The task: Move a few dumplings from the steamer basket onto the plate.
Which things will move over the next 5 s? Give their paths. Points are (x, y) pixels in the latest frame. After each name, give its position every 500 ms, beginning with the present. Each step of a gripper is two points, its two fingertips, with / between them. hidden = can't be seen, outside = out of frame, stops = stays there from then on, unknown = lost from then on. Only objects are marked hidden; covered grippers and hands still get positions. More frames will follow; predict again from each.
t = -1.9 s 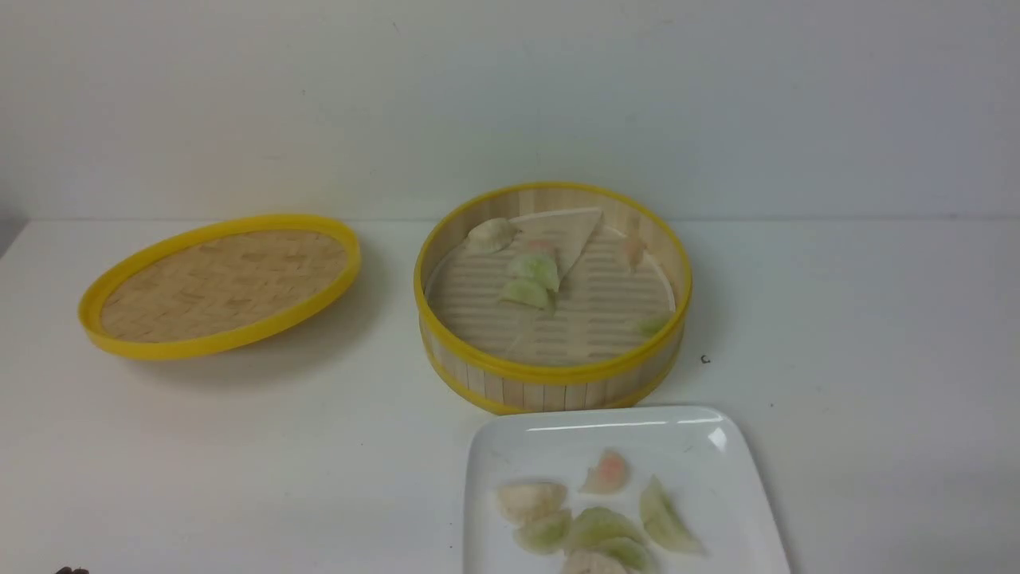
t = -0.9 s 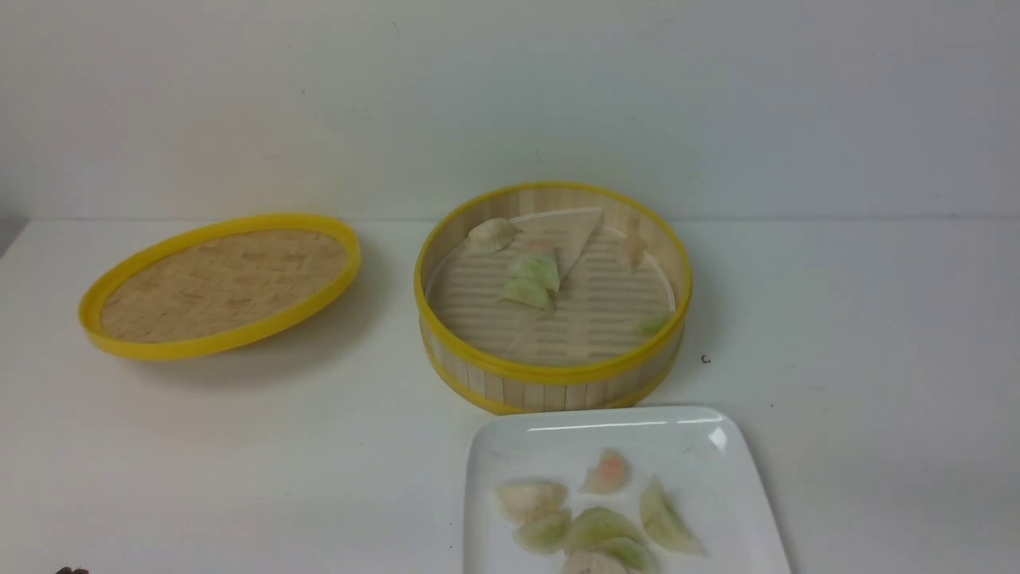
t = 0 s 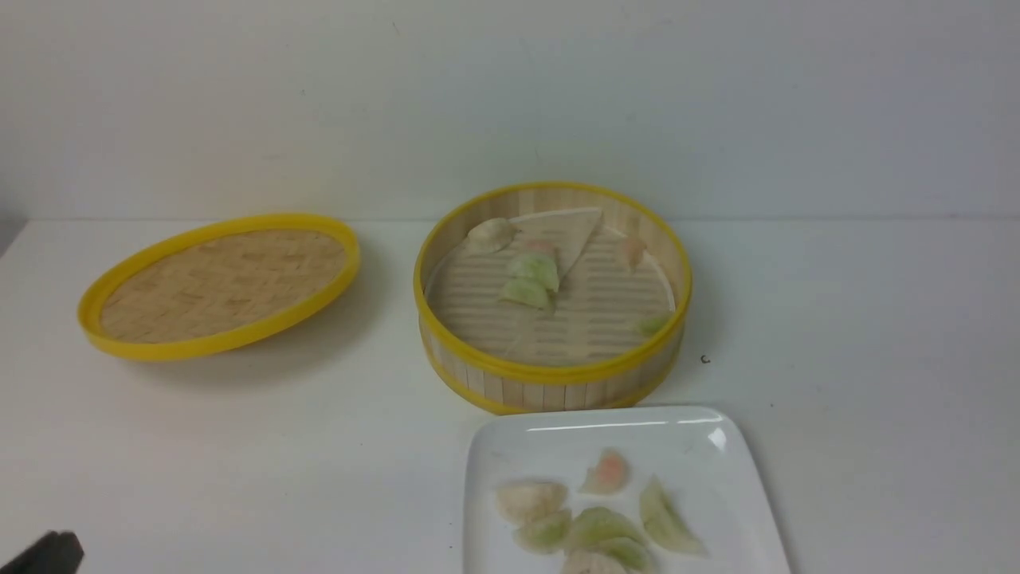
green dumpling: (526, 293) (526, 293) (526, 293) (526, 293) (526, 293) hidden hidden (537, 376) (548, 417) (559, 458) (555, 459)
pink dumpling: (606, 474) (606, 474) (606, 474) (606, 474) (606, 474) (606, 474) (606, 474) (606, 474) (608, 484) (610, 494) (610, 494)
robot's left gripper: (75, 555)/(75, 555) outside (99, 305)/(99, 305) (425, 285)/(425, 285) (502, 267)/(512, 277) (502, 273)/(533, 303) (502, 296)/(510, 305) (490, 289)/(502, 297) (549, 426)/(568, 449) (496, 327)/(500, 330) (286, 362)/(286, 362)
robot's right gripper: outside outside outside (1017, 488)/(1017, 488) (1009, 503)/(1009, 502) (1005, 503)/(1005, 503) (1005, 514)/(1006, 514) (1006, 520)/(1006, 520) (997, 517)/(997, 517) (935, 346)/(935, 346) (656, 237)/(659, 235)

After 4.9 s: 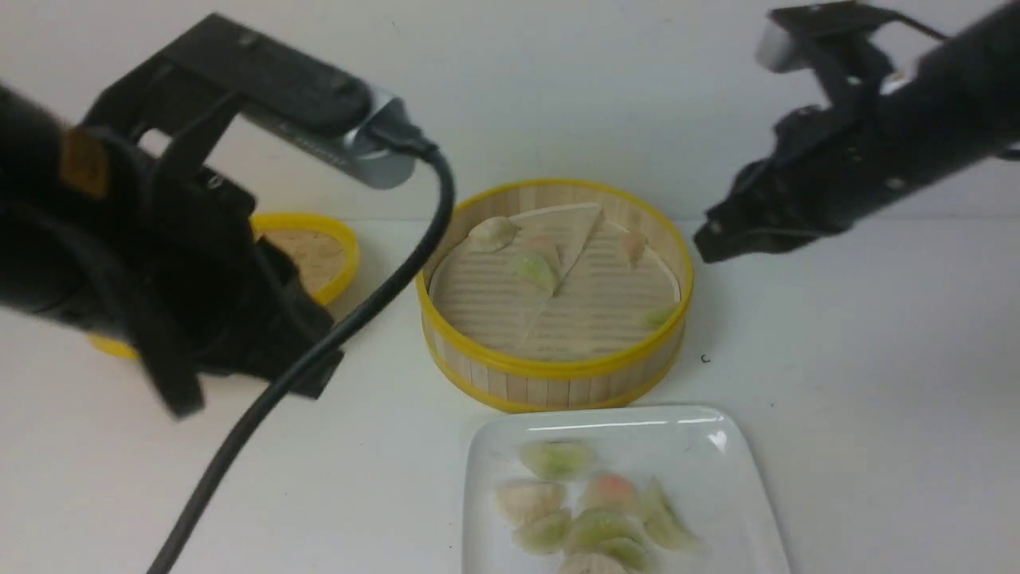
green dumpling: (537, 274) (539, 271) hidden hidden (650, 435) (715, 507) (727, 494) stops
robot's left gripper: (315, 332)/(315, 332) (149, 409)/(149, 409) (12, 376)/(12, 376) (9, 375)/(9, 375) (29, 365)/(29, 365) (45, 375)/(45, 375) (57, 368)/(57, 368) (101, 303)/(101, 303) (37, 344)/(37, 344) (50, 475)/(50, 475) (24, 481)/(24, 481)
robot's right gripper: (700, 247)/(702, 246) (545, 283)/(569, 270) (526, 288)/(544, 279) (556, 187)/(574, 180) (680, 485)/(697, 475) (697, 502)/(732, 482) (795, 380)/(798, 379) outside outside stops

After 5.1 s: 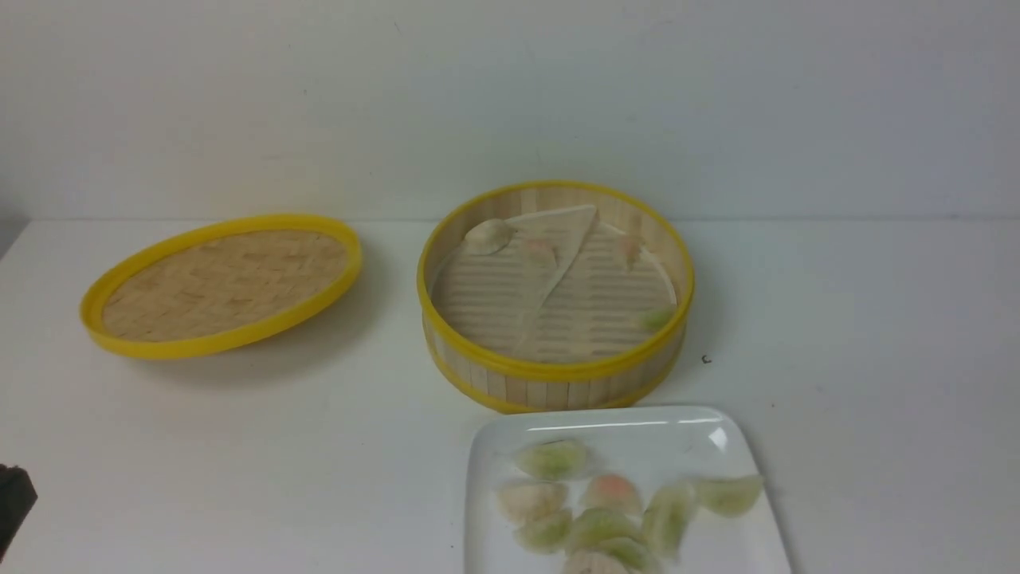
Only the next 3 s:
robot's left gripper: (22, 488)/(22, 488) outside stops

